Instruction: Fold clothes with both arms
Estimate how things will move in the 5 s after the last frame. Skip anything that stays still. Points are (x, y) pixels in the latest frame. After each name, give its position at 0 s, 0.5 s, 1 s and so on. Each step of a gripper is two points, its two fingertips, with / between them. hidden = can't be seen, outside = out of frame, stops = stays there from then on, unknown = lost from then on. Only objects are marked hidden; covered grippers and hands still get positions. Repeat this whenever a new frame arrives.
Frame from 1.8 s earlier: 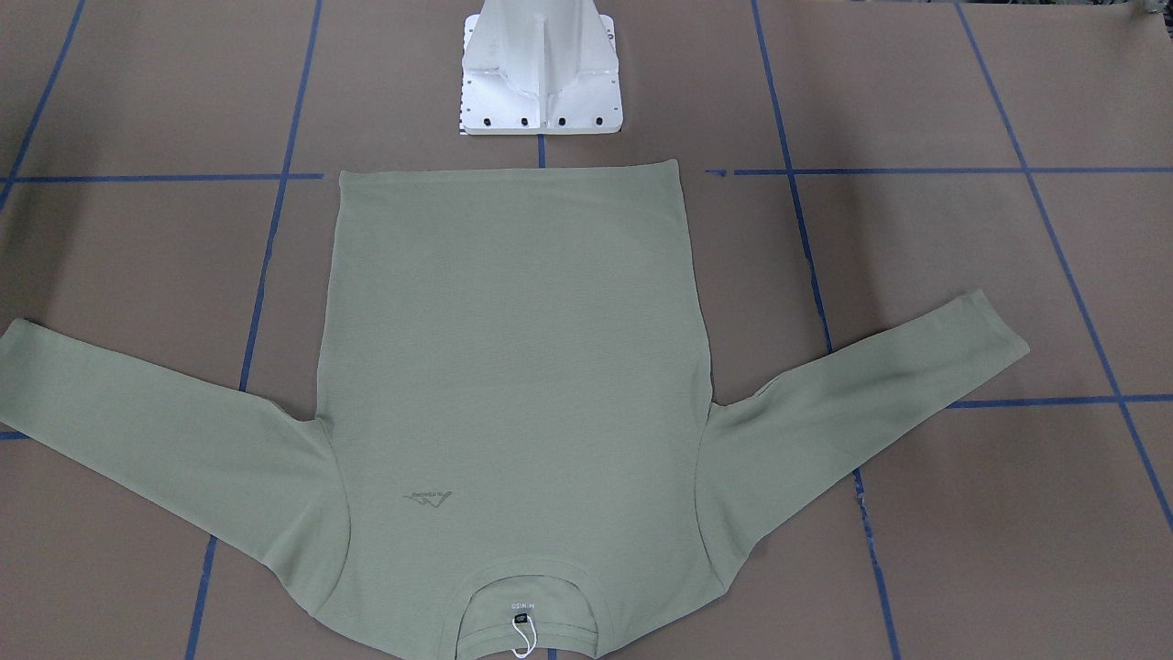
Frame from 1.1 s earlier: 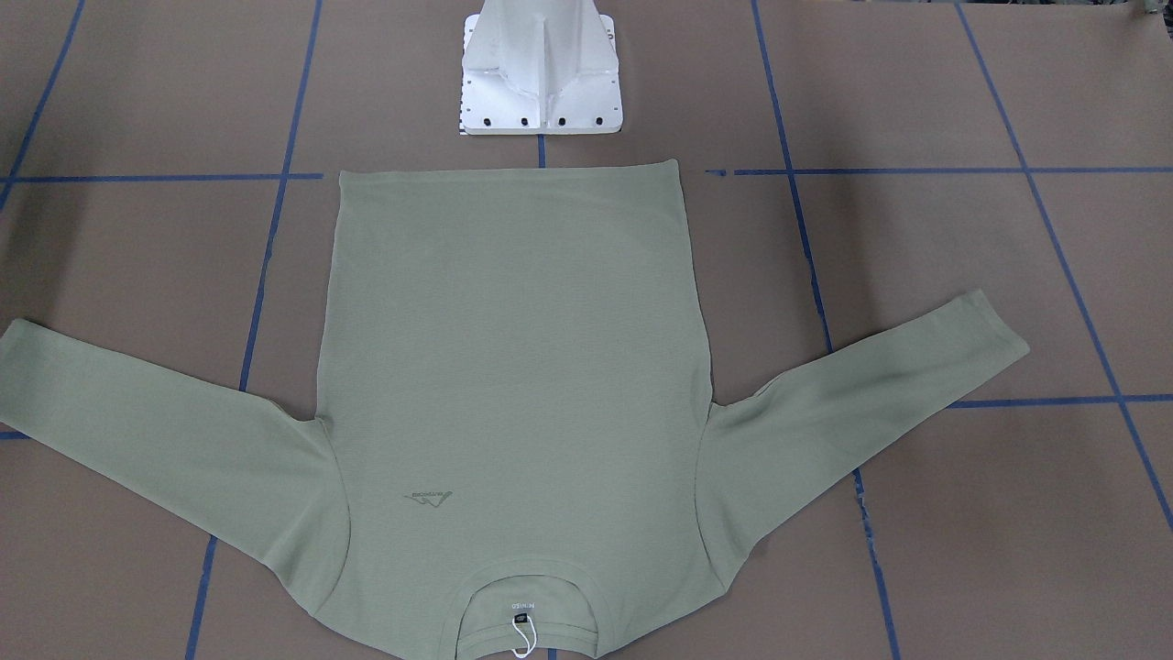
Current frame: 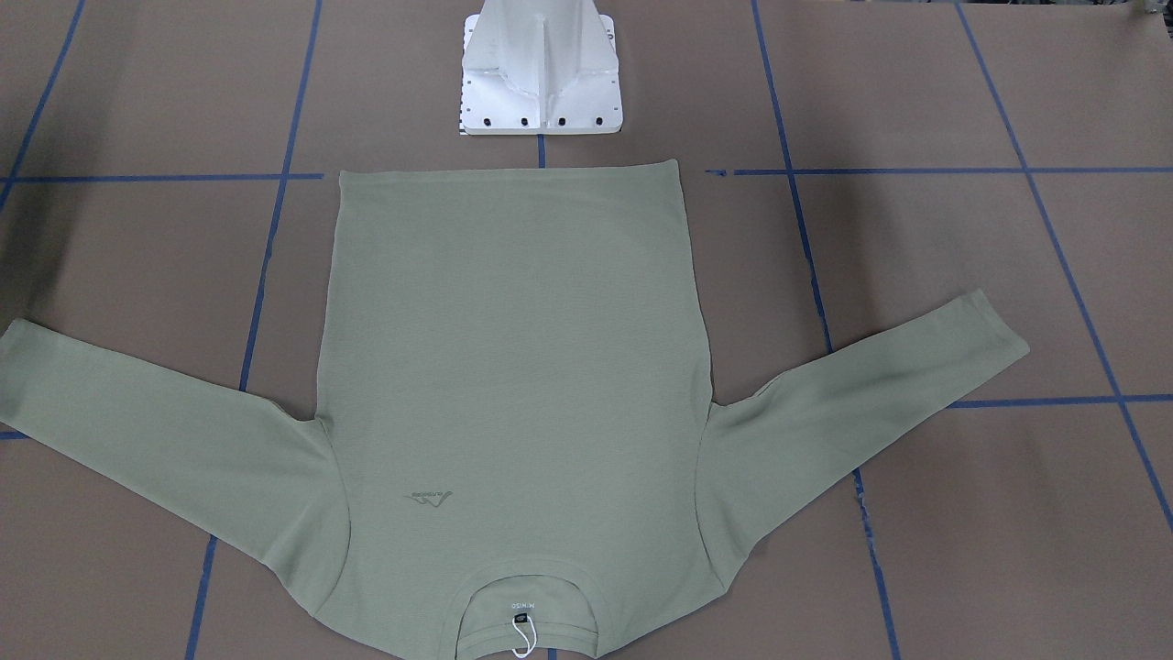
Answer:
robot's right gripper: outside outside (7, 356)/outside (16, 353)/outside (16, 352)/outside (15, 352)/outside (10, 356)/outside (8, 359)/outside outside (35, 375)/(33, 375) (164, 406)/(162, 406)

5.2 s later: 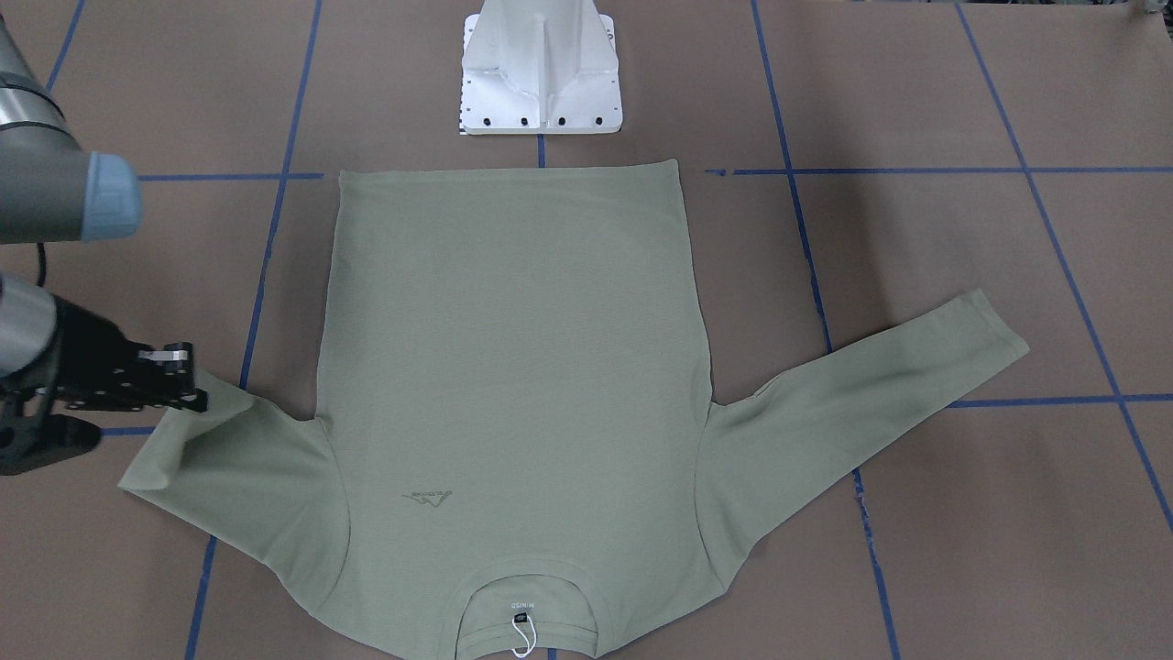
olive green long-sleeve shirt: (530, 424) (545, 424) (554, 422) stops
robot's left gripper: outside outside outside outside outside outside outside outside/(1124, 293) (1072, 307)/(1019, 313) (1023, 309)/(975, 322) (1023, 311)/(975, 325)
robot's right gripper: (243, 407)/(240, 407) (462, 403)/(460, 403) (617, 366)/(614, 367) (661, 340)/(660, 341) (665, 336)/(663, 337) (734, 317)/(709, 331) (748, 312)/(683, 342) (635, 335)/(561, 351) (414, 360)/(334, 376) (257, 359)/(175, 382) (234, 355)/(152, 378)

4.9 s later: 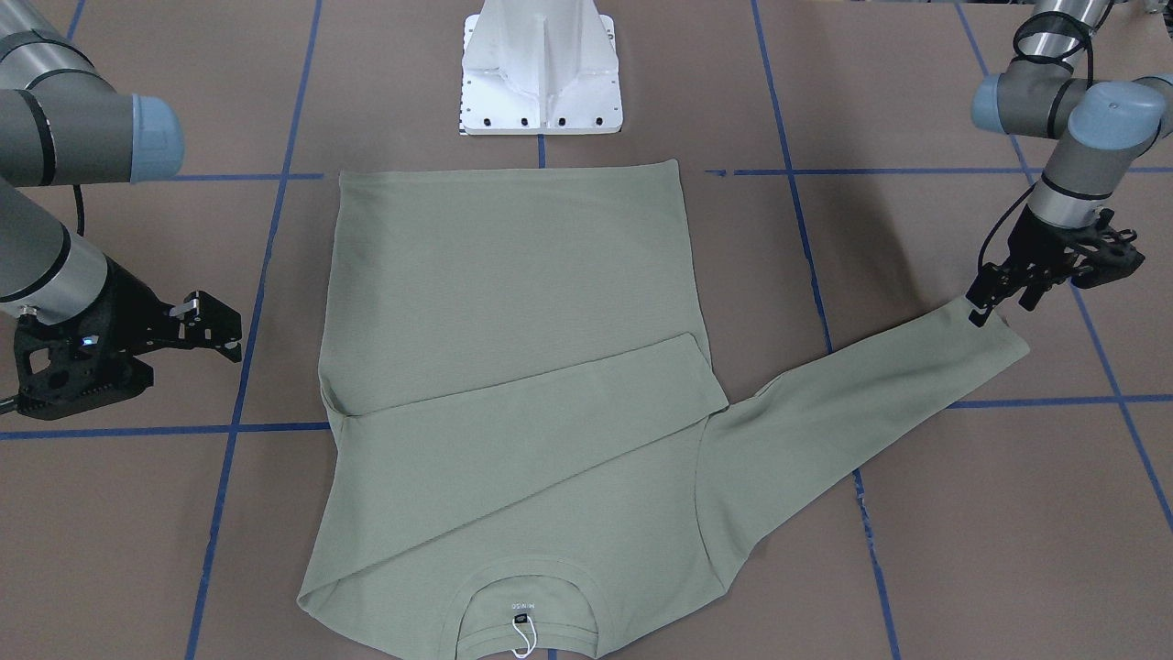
robot's left gripper: (1023, 311)/(975, 325) (1023, 312)/(975, 326) (1018, 315)/(976, 327) (1011, 318)/(979, 328) (1003, 322)/(983, 328) (1002, 323)/(985, 327) (1012, 318)/(977, 328) (1011, 317)/(977, 327) (1002, 321)/(983, 327) (991, 324)/(990, 324) (969, 319)/(968, 319)
robot's right gripper: (235, 355)/(153, 378) (233, 353)/(152, 376) (232, 353)/(151, 376) (231, 348)/(150, 371) (232, 346)/(150, 370) (231, 346)/(149, 370) (232, 346)/(150, 370) (232, 346)/(150, 370) (232, 345)/(151, 369) (231, 345)/(150, 369) (213, 333)/(131, 356)

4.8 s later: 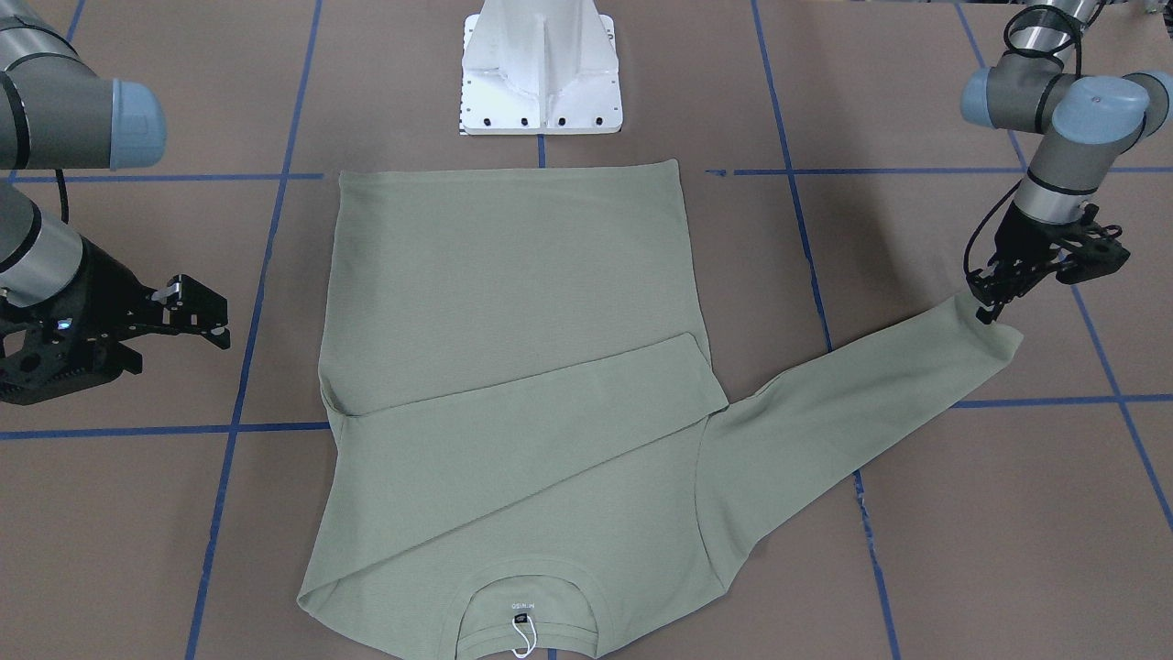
olive green long-sleeve shirt: (557, 420) (547, 420) (538, 421) (528, 422) (524, 420) stops
robot's left gripper: (984, 322)/(983, 322) (931, 328)/(929, 328) (809, 353)/(808, 354) (566, 367)/(564, 368) (422, 342)/(420, 342) (403, 356)/(402, 356) (383, 327)/(352, 335) (452, 333)/(383, 341) (574, 302)/(505, 302) (695, 237)/(627, 229) (716, 210)/(649, 199)
robot's right gripper: (225, 343)/(144, 366) (179, 319)/(98, 338) (109, 299)/(28, 313) (80, 291)/outside (79, 292)/outside (79, 294)/outside (81, 294)/(1, 307) (86, 294)/(6, 308) (179, 285)/(108, 297) (302, 233)/(239, 239) (365, 198)/(307, 202)

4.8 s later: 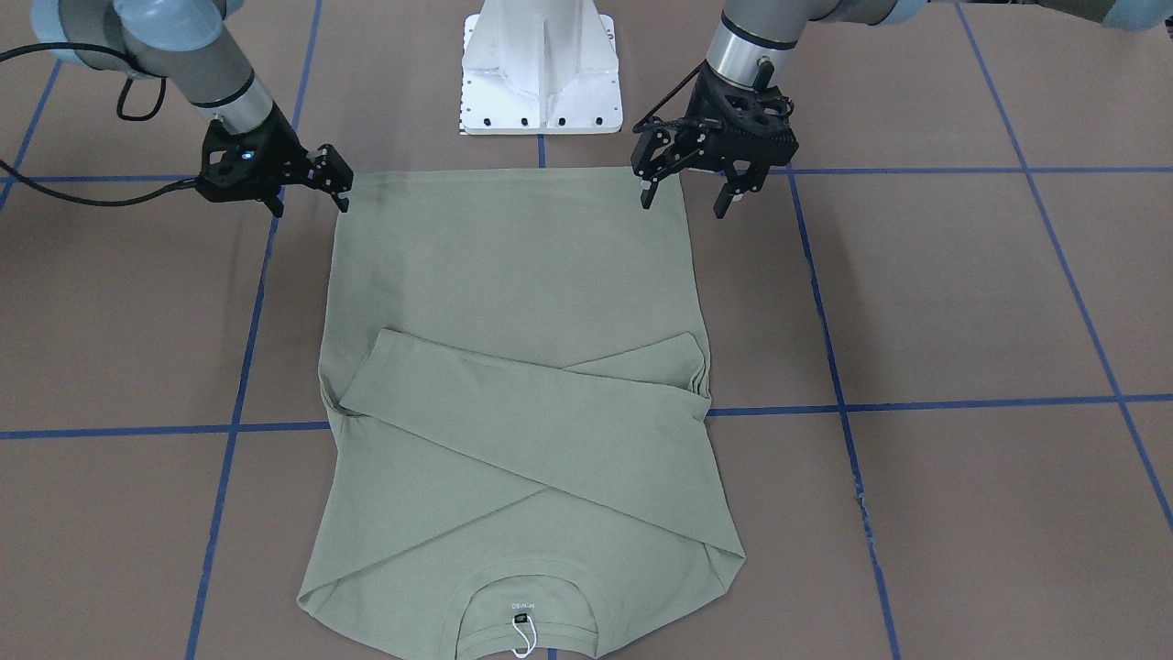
robot's left gripper: (715, 215)/(648, 205) (715, 208)/(648, 198) (713, 206)/(646, 195) (713, 205)/(646, 194) (715, 207)/(648, 196) (697, 197)/(636, 192) (681, 162)/(626, 163) (693, 163)/(643, 169) (694, 169)/(648, 175) (686, 172)/(652, 176) (668, 172)/(665, 173)
robot's right gripper: (347, 210)/(287, 214) (372, 192)/(315, 196) (372, 191)/(318, 194) (363, 192)/(335, 194) (350, 192)/(348, 192) (354, 187)/(353, 187) (357, 176)/(356, 176) (353, 179)/(351, 179) stops

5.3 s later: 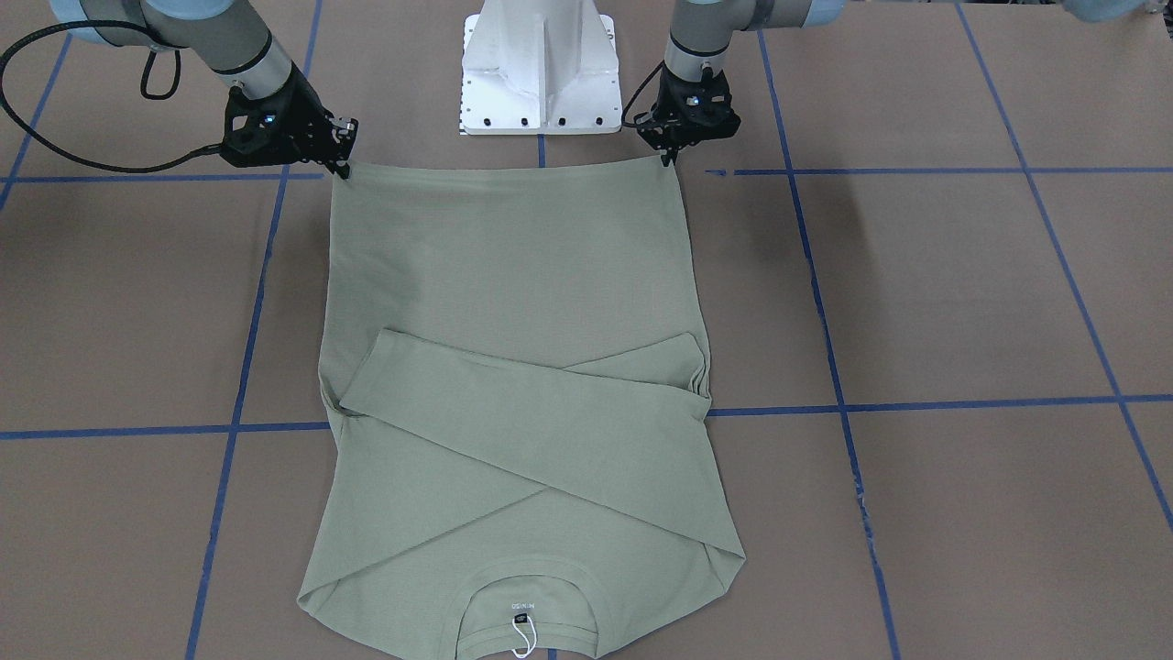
olive green long-sleeve shirt: (519, 416) (515, 369) (512, 322) (510, 299) (513, 340) (516, 369) (517, 377) (518, 384) (519, 389) stops
robot's left gripper: (668, 164)/(667, 164) (680, 123)/(678, 123) (675, 60)/(673, 60) (667, 54)/(666, 54) (699, 124)/(697, 124) (721, 217)/(719, 217) (743, 319)/(741, 319) (731, 395)/(729, 395) (752, 431)/(750, 431) (743, 441)/(741, 441) (734, 443)/(732, 444)
robot's right gripper: (345, 177)/(344, 177) (334, 134)/(333, 134) (323, 71)/(321, 71) (322, 92)/(320, 92) (321, 202)/(320, 202) (313, 307)/(312, 307) (312, 402)/(310, 402) (316, 450)/(315, 449) (316, 469)/(314, 469) (318, 474)/(316, 473) (326, 474)/(311, 471)

